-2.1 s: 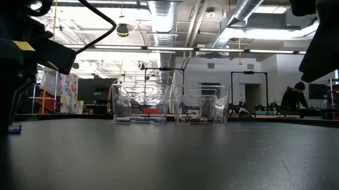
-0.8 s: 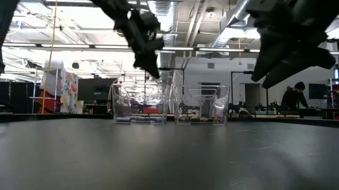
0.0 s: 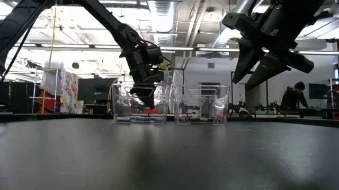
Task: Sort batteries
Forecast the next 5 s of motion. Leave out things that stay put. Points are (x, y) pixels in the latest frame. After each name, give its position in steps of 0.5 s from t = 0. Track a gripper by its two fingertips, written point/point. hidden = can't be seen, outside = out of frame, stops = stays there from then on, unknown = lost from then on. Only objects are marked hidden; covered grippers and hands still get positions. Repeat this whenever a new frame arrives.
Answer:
blue and silver battery: (151, 107) (151, 114) (150, 119) stops
robot's left gripper: (152, 108)/(153, 108) (151, 109)/(153, 108) (151, 108)/(154, 108) (153, 86)/(157, 84) (147, 61)/(150, 57) (146, 79)/(149, 75) (120, 79)/(119, 74) (98, 55)/(94, 51) (87, 33)/(82, 28) (82, 48)/(76, 44) (82, 48)/(76, 44)
robot's right gripper: (235, 83)/(247, 90) (235, 83)/(247, 90) (236, 83)/(248, 89) (249, 81)/(257, 87) (261, 84)/(264, 86) (255, 85)/(259, 87) (263, 91)/(266, 90) (249, 94)/(254, 92) (232, 91)/(237, 90) (233, 91)/(238, 90) (243, 106)/(246, 104)

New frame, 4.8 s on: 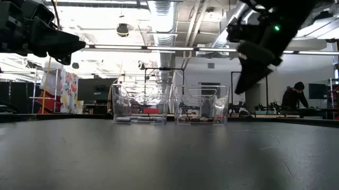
robot's right gripper: (238, 94)/(242, 93) (215, 81)/(218, 83) (225, 50)/(223, 59) (246, 51)/(243, 61) (260, 51)/(255, 61) (274, 44)/(267, 55) (279, 53)/(270, 62) (278, 62)/(270, 70) stops

